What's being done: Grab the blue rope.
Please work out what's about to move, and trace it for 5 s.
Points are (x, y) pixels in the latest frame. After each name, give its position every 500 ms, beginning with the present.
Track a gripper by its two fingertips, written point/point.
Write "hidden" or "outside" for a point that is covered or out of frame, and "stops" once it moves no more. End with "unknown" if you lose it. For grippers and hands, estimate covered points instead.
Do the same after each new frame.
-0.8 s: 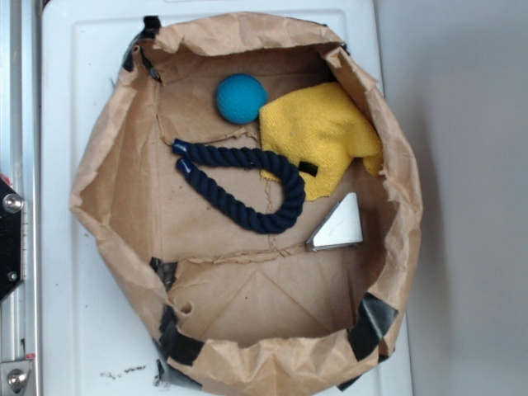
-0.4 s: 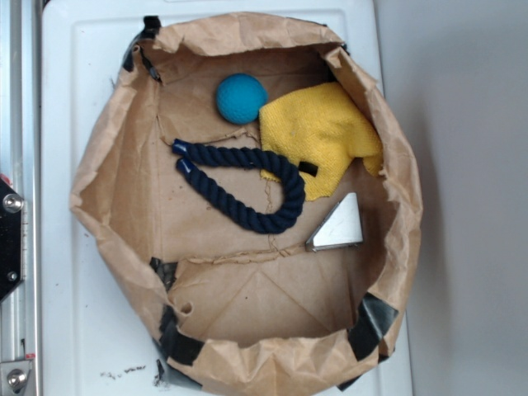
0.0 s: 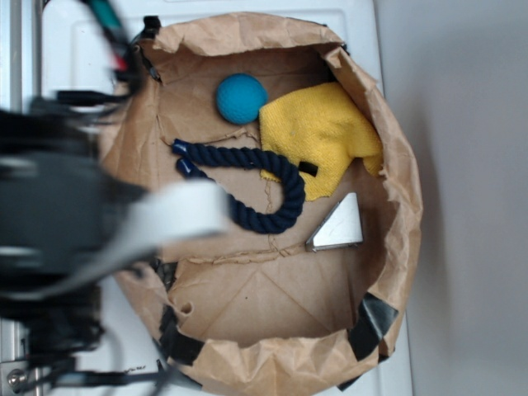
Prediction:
black robot gripper: (132, 169)/(132, 252) (190, 152)/(188, 228) (180, 129)/(179, 206) (175, 121)/(175, 199) (210, 96)/(205, 166) (213, 120)/(206, 195) (204, 151)/(202, 224) (217, 165)/(217, 233) (243, 172)/(243, 238) (266, 169)/(267, 235) (280, 162)/(283, 227)

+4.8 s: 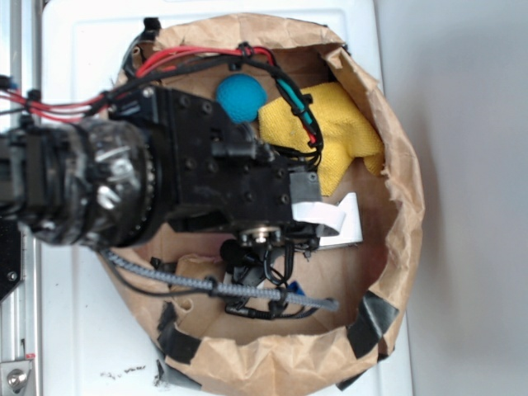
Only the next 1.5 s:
black robot gripper: (279, 163)/(280, 229) (281, 159)/(287, 223) (284, 155)/(293, 217) (287, 151)/(299, 211)

